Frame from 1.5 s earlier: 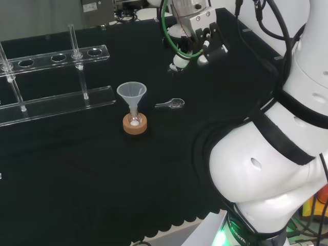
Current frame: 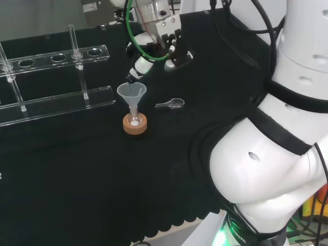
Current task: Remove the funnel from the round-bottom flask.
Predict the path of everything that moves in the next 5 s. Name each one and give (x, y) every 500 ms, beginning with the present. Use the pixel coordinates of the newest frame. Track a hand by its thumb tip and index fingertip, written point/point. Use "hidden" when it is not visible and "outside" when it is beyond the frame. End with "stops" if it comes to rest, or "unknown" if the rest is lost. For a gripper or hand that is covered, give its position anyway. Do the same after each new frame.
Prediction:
five-fingered robot hand: (129, 80)/(130, 58) (120, 91)/(122, 69) (122, 95)/(123, 73) (124, 97)/(124, 76) (124, 97)/(124, 75) (122, 97)/(121, 75) (121, 98)/(120, 76) (123, 100)/(122, 80) (126, 102)/(125, 83) (130, 105)/(128, 87) (130, 98)/(129, 80)

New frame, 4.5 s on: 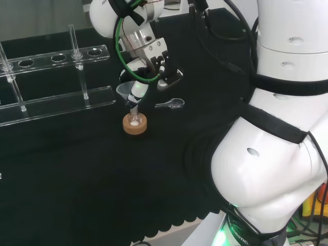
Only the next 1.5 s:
translucent plastic funnel: (132, 95) (131, 90) (129, 82) (127, 71)
five-fingered robot hand: (130, 105)/(128, 87) (130, 98)/(129, 80) (129, 91)/(126, 72) (127, 81)/(124, 62)

